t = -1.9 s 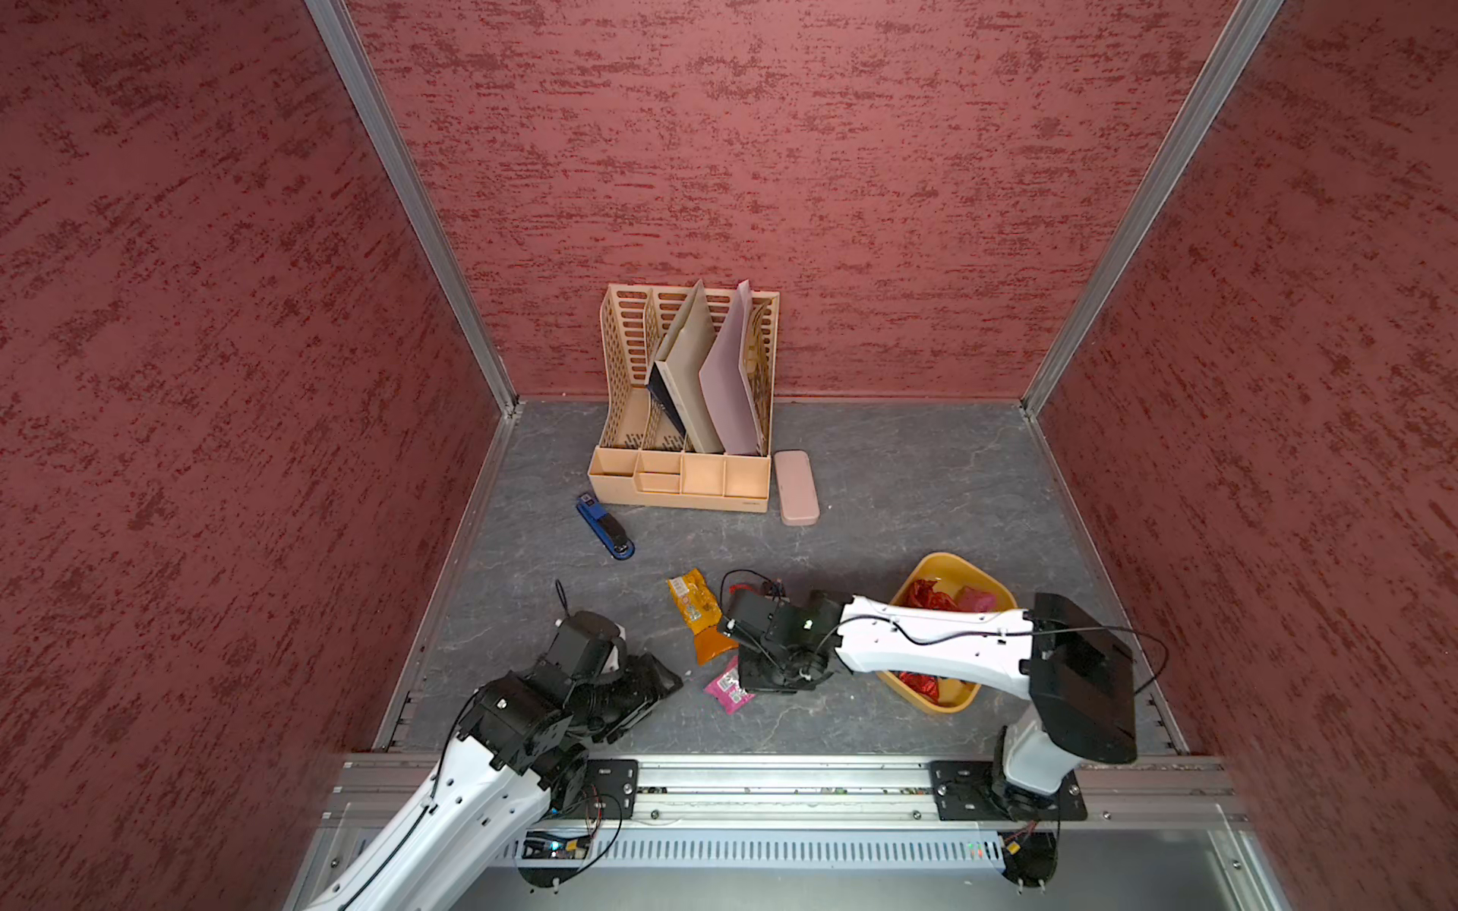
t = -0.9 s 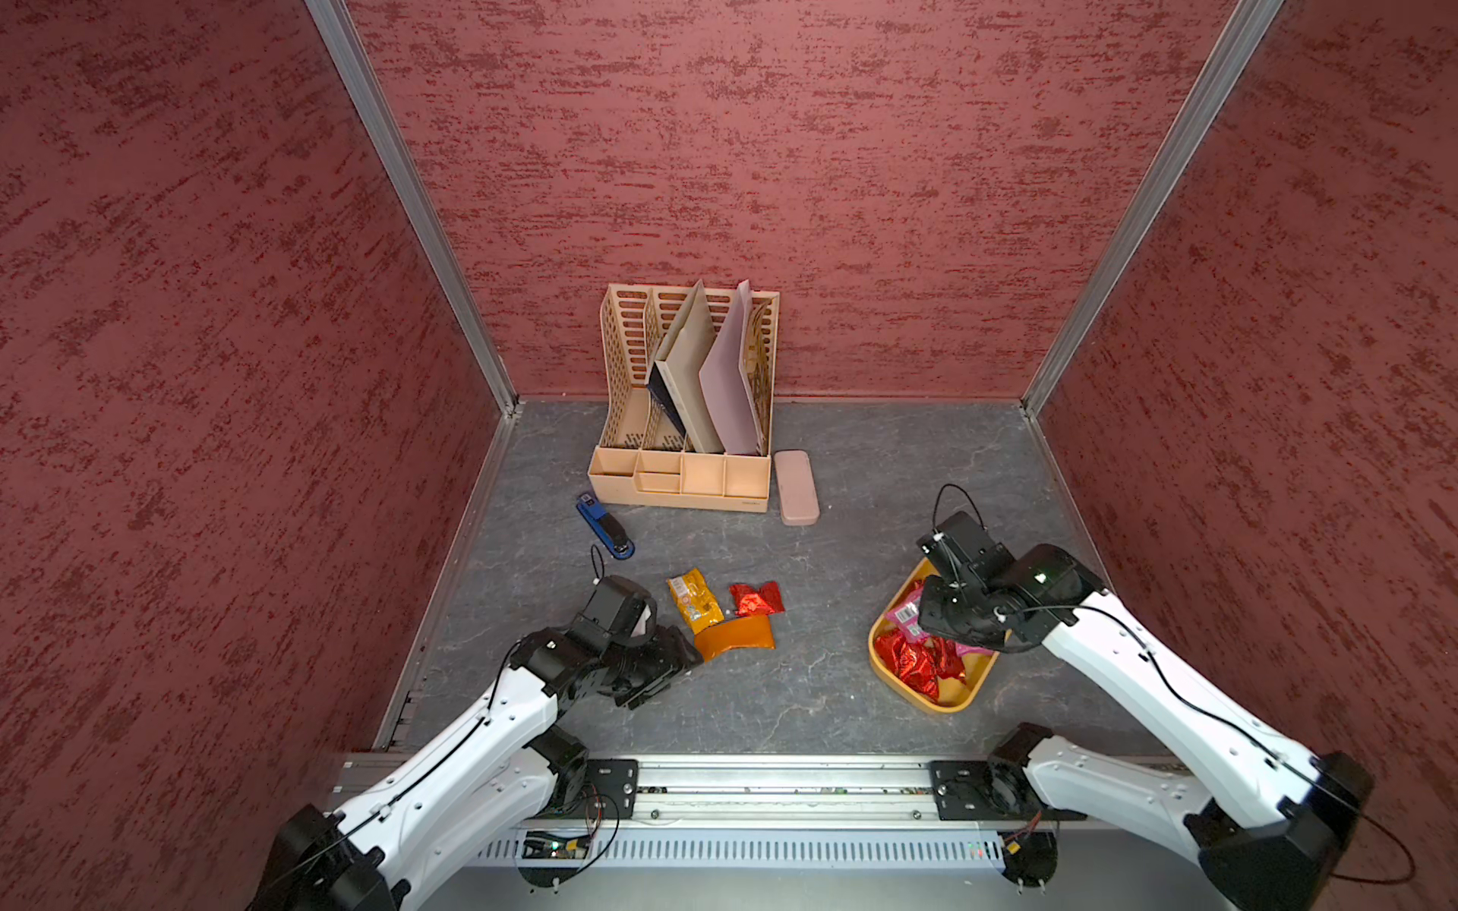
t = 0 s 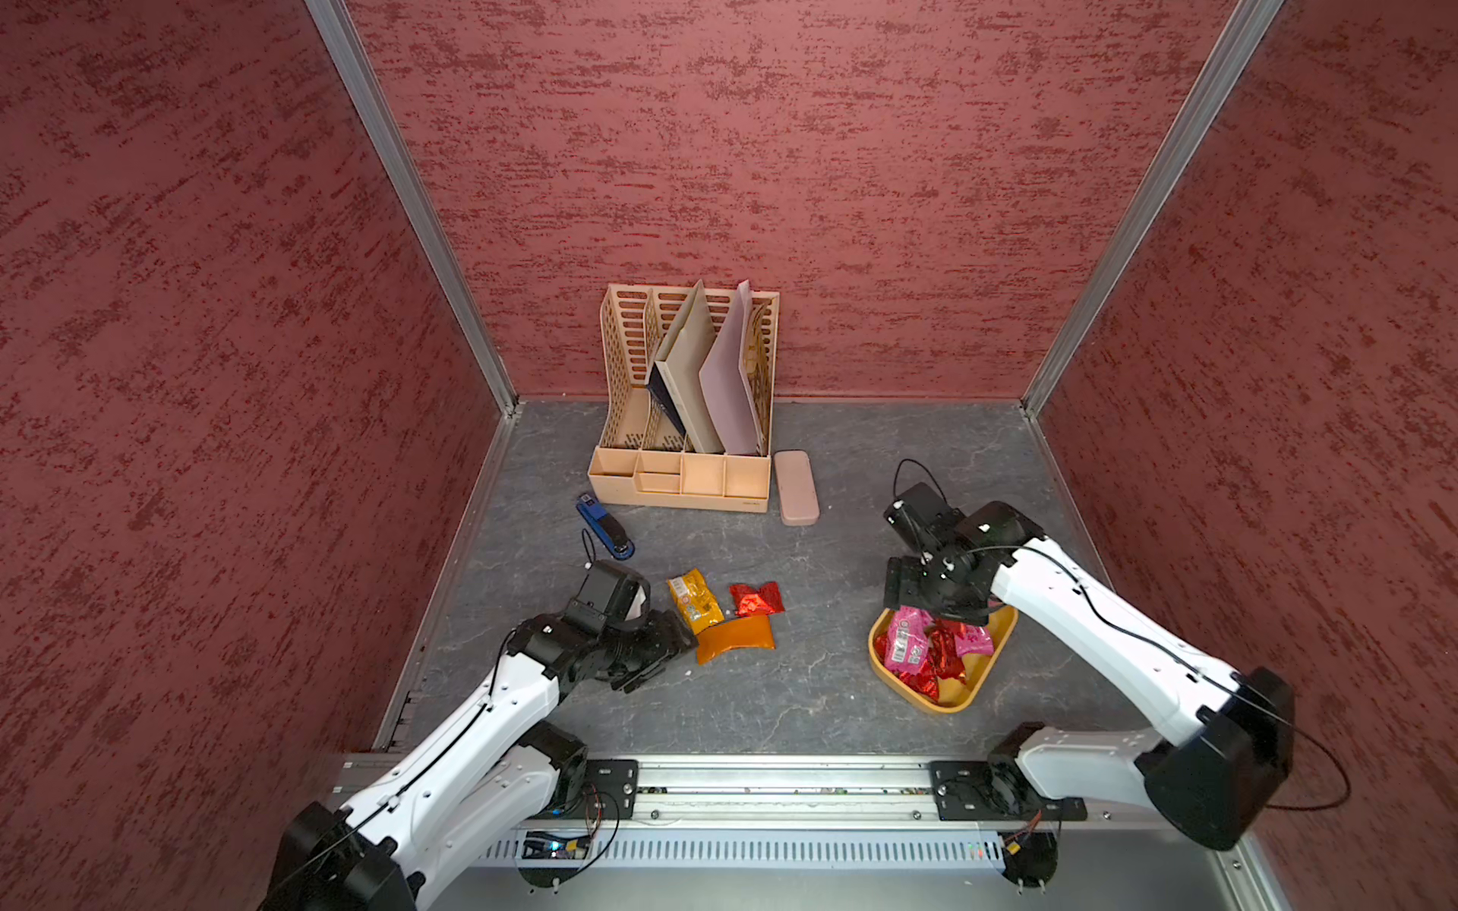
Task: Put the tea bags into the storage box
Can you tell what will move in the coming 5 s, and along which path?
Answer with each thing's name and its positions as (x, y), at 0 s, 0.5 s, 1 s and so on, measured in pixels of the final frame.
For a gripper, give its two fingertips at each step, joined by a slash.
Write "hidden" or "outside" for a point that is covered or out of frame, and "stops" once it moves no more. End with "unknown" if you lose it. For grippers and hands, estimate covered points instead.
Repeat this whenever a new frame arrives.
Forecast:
orange tea bag: (734, 638) (734, 638) hidden (731, 638) (754, 638) (795, 622) (926, 568) (940, 587) (945, 594) (945, 594) hidden
robot's left gripper: (665, 666)/(697, 643) (654, 666)/(683, 639) (646, 673)/(673, 643) (640, 687)/(667, 656) (638, 692)/(666, 662) (642, 689)/(671, 659) (655, 674)/(685, 646) (660, 662)/(690, 635) (659, 660)/(689, 633) (658, 653)/(686, 624) (656, 648)/(682, 616)
robot's right gripper: (896, 598)/(953, 610) (795, 623)/(819, 629) (696, 654)/(741, 667) (709, 645)/(734, 658) (737, 642)/(738, 642) (792, 633)/(793, 633) (919, 586)/(919, 586) (944, 583)/(944, 584) (938, 587)/(943, 597) (955, 587)/(978, 619) (882, 606)/(904, 619)

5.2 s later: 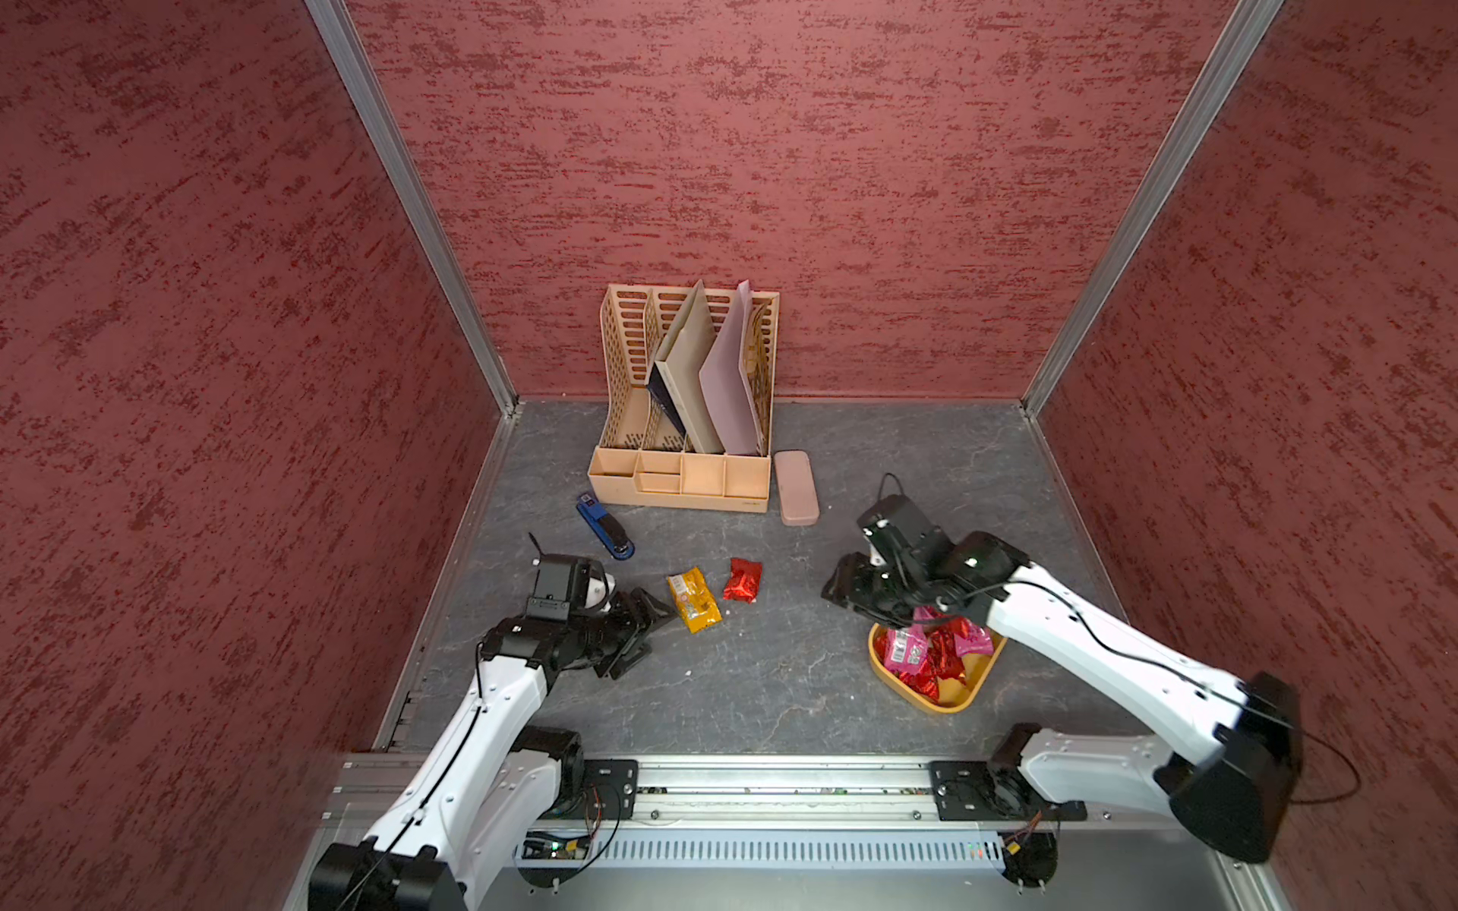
red tea bag: (743, 581) (743, 581) (741, 580) (764, 582) (836, 592) hidden hidden hidden (941, 663) hidden hidden
robot's left gripper: (651, 646)/(675, 614) (640, 664)/(664, 630) (639, 669)/(664, 635) (637, 674)/(663, 640) (639, 676)/(667, 643) (656, 677)/(689, 651) (658, 667)/(692, 643) (654, 669)/(688, 643) (654, 675)/(686, 646) (646, 692)/(678, 661) (643, 699)/(674, 667)
robot's right gripper: (822, 593)/(854, 607) (733, 575)/(779, 584) (730, 580)/(760, 586) (742, 580)/(753, 582) (835, 590)/(846, 593) (946, 665)/(957, 670) (921, 656)/(932, 663) (921, 635)/(963, 657) (779, 603)/(815, 606) (695, 602)/(719, 600) (685, 607)/(710, 605)

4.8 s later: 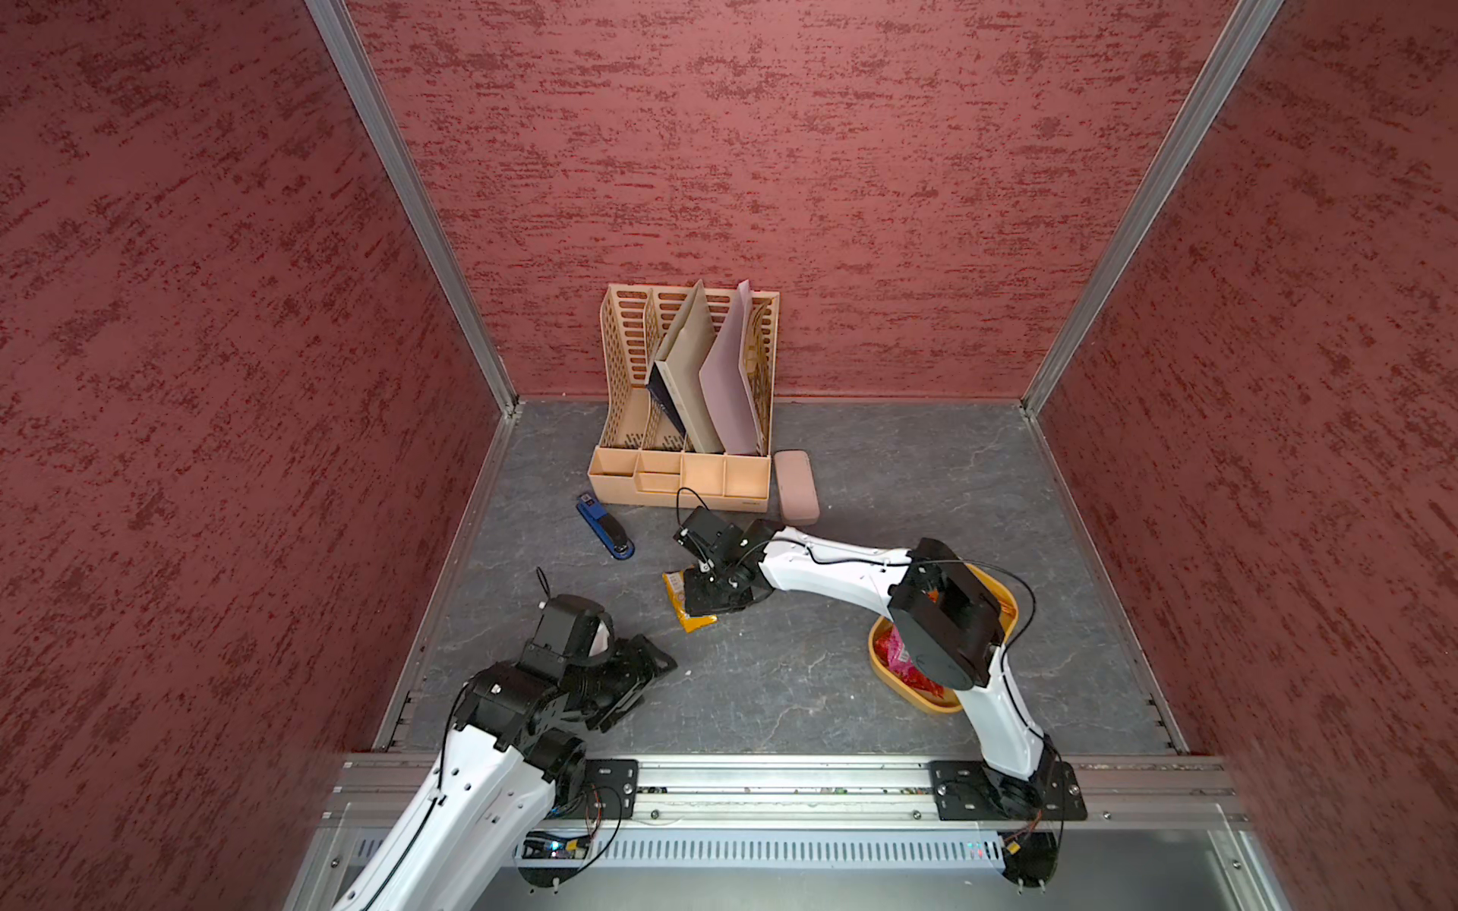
yellow tea bag: (690, 599) (686, 601) (688, 606) (690, 608) (695, 610) (780, 589) (939, 628) (947, 649) (957, 649) stops
robot's left gripper: (644, 698)/(675, 666) (643, 700)/(674, 667) (642, 700)/(673, 667) (641, 696)/(671, 662) (636, 690)/(666, 655) (634, 660)/(669, 631) (663, 642)/(702, 621) (663, 642)/(702, 621) (651, 647)/(690, 625) (615, 611)/(654, 581) (532, 557)/(580, 525)
robot's right gripper: (688, 607)/(711, 605) (700, 608)/(710, 607) (714, 608)/(717, 608) (686, 608)/(719, 600) (702, 608)/(703, 608) (790, 591)/(792, 591) (959, 642)/(960, 642) (950, 658)/(951, 659) (942, 630)/(978, 661) (946, 563)/(1000, 586) (952, 519)/(1001, 533)

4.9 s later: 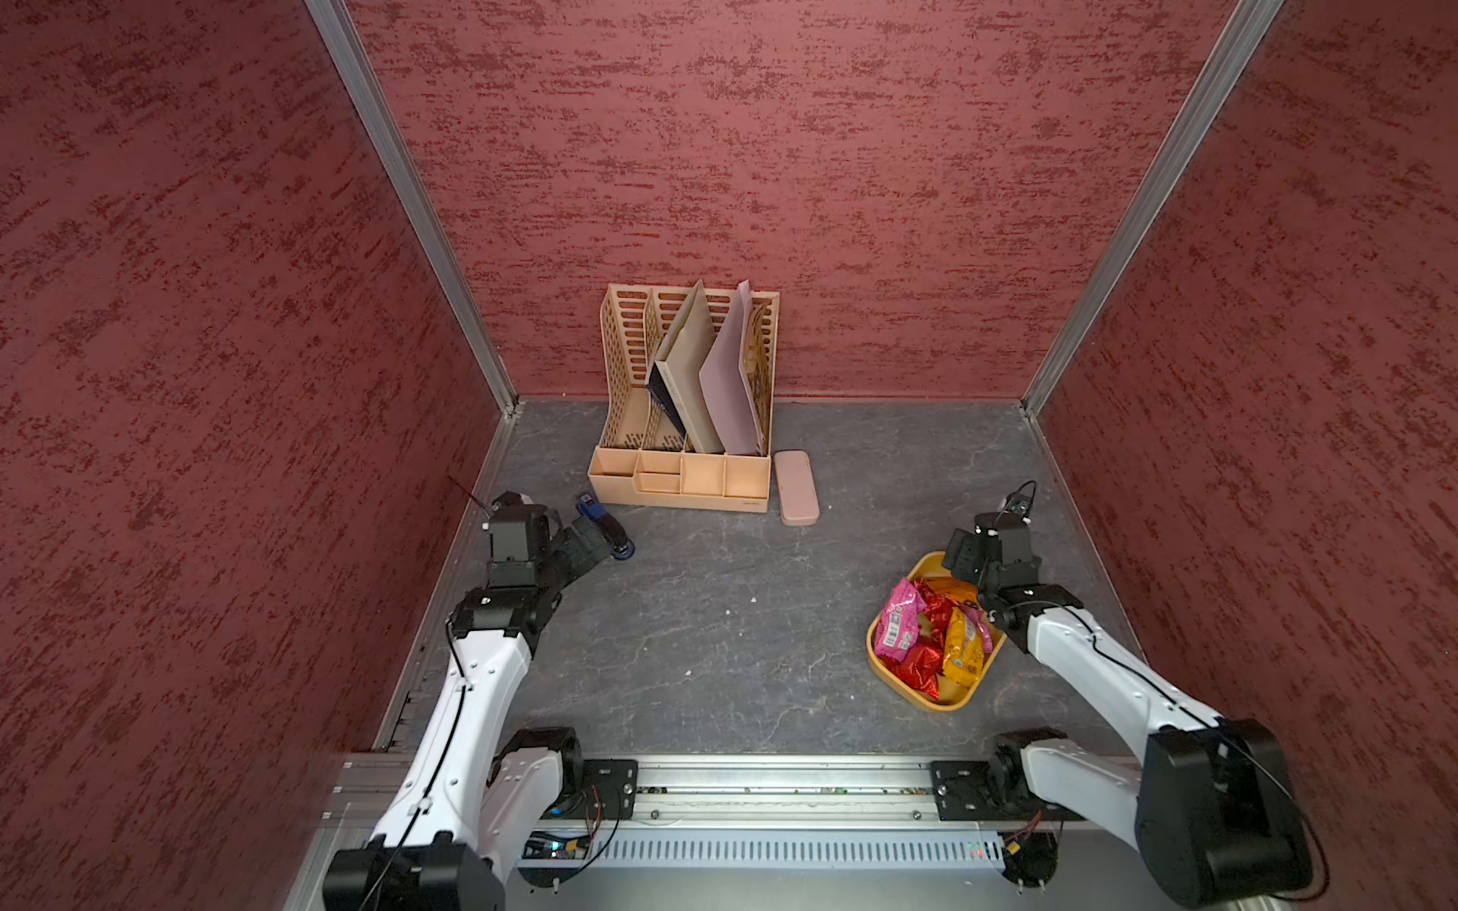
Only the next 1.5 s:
robot's left gripper: (547, 563)/(596, 529) (536, 549)/(587, 530) (576, 500)/(628, 499) (569, 508)/(622, 504)
robot's right gripper: (958, 539)/(1007, 557) (932, 508)/(981, 513) stops

